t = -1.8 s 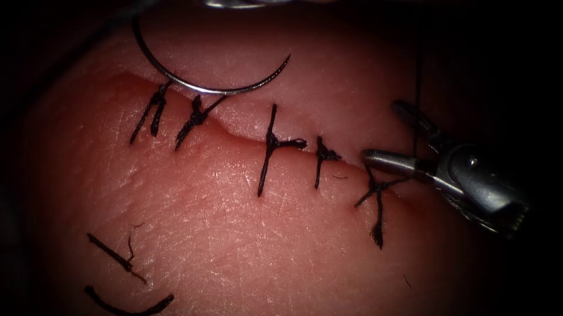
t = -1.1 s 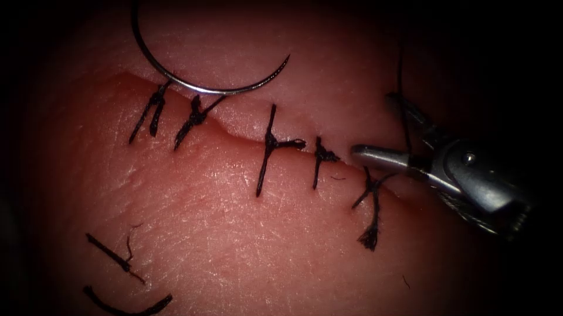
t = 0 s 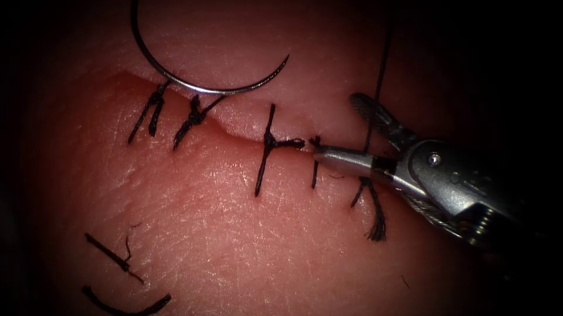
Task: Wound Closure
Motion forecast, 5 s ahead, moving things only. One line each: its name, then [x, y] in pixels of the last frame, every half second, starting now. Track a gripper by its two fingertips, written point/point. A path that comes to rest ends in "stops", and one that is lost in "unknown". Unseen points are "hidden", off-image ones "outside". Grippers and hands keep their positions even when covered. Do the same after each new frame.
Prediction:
long black suture thread: [377, 95] [370, 95] [370, 97] [375, 97] [380, 98] [384, 101] [389, 104] [393, 108] [409, 110] [431, 111] hidden
right gripper: [311, 152]/[351, 97] [293, 152]/[332, 95] [290, 157]/[329, 100] [290, 153]/[328, 97] [289, 148]/[327, 93] [289, 144]/[326, 89] [289, 140]/[326, 85] [289, 135]/[326, 80] [341, 135]/[370, 83] [428, 138]/[444, 91] [446, 142]/[462, 97]

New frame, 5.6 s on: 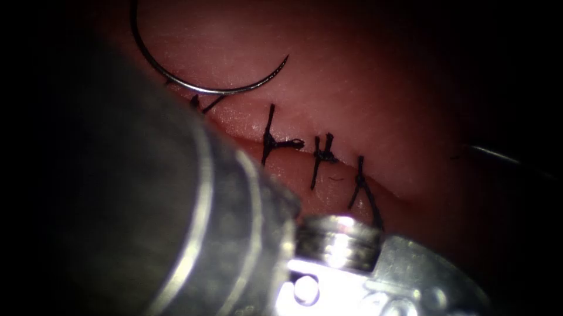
left gripper: outside outside [292, 261]/[259, 315] [315, 241]/[286, 304] [338, 221]/[313, 292] [361, 201]/[340, 280] [384, 208]/[357, 281] [396, 213]/[368, 275] [393, 215]/[369, 261] [385, 225]/[376, 244] [384, 221]/[377, 235]
right gripper: [466, 147]/[484, 104] [462, 149]/[482, 105] [457, 148]/[479, 104] [453, 147]/[477, 102] [449, 147]/[475, 101] [445, 146]/[473, 100] [434, 147]/[464, 101] [428, 149]/[461, 103] [431, 152]/[464, 106] stops

